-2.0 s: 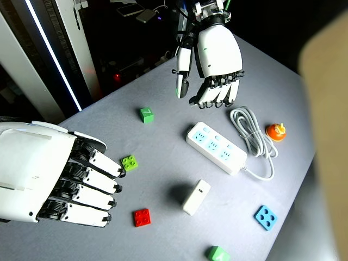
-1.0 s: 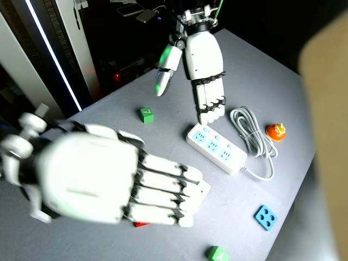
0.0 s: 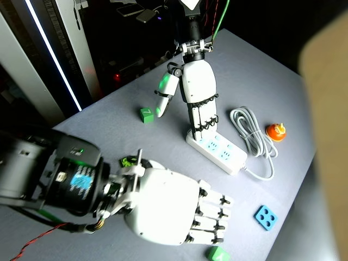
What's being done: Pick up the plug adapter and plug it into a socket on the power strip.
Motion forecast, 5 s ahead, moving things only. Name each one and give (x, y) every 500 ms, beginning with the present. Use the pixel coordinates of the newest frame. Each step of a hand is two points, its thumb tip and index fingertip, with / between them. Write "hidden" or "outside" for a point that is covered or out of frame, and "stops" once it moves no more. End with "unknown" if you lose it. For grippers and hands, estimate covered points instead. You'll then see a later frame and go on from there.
left robot hand: (171, 176)/(232, 202) (180, 182)/(231, 208) (185, 185)/(228, 209) (187, 185)/(226, 208) (188, 184)/(225, 206) (189, 184)/(225, 205) (190, 183)/(226, 204) (190, 185)/(225, 206) (189, 185)/(224, 207) (189, 188)/(217, 205) (187, 192)/(207, 202)
right robot hand: (159, 116)/(198, 140) (156, 115)/(196, 139) (155, 115)/(195, 138) (154, 114)/(194, 138) stops

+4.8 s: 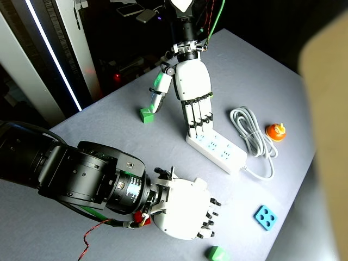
white plug adapter: (194, 196) (193, 198) (193, 200) (200, 203) hidden (225, 158) (230, 154) (236, 150) (239, 151) stops
left robot hand: (188, 191)/(207, 202) (187, 194)/(207, 204) (186, 196)/(207, 206) (192, 198)/(215, 208) (210, 172)/(234, 179) (217, 154)/(243, 157) (224, 147)/(249, 150) (230, 144)/(253, 148) (233, 145)/(255, 149) stops

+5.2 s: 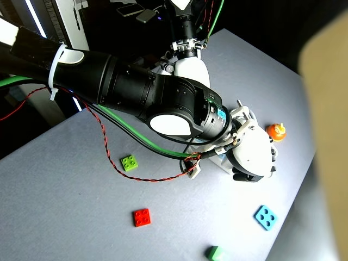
white plug adapter: (237, 154) (236, 154) (235, 153) (234, 153) (233, 152) (234, 144) (234, 148) (233, 152) stops
left robot hand: (231, 148)/(251, 150) (230, 147)/(250, 149) (229, 147)/(249, 148) (228, 147)/(249, 148) (227, 146)/(248, 147) (228, 137)/(249, 139) (228, 141)/(248, 143) (227, 145)/(247, 147) stops

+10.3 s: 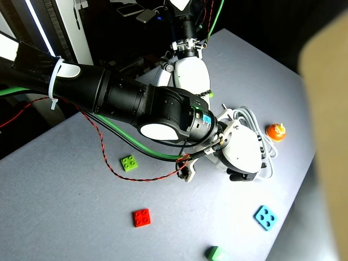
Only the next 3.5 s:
left robot hand: (223, 147)/(243, 148) (221, 146)/(245, 148) (218, 146)/(247, 150) (217, 145)/(249, 150) (225, 143)/(261, 147) (217, 140)/(250, 144) (194, 139)/(220, 142) (171, 137)/(189, 139)
right robot hand: (152, 111)/(192, 136) (152, 111)/(193, 136) (152, 110)/(193, 136) (153, 110)/(194, 135) (165, 106)/(206, 129) (177, 102)/(213, 123) (183, 101)/(211, 120) (189, 100)/(210, 117)

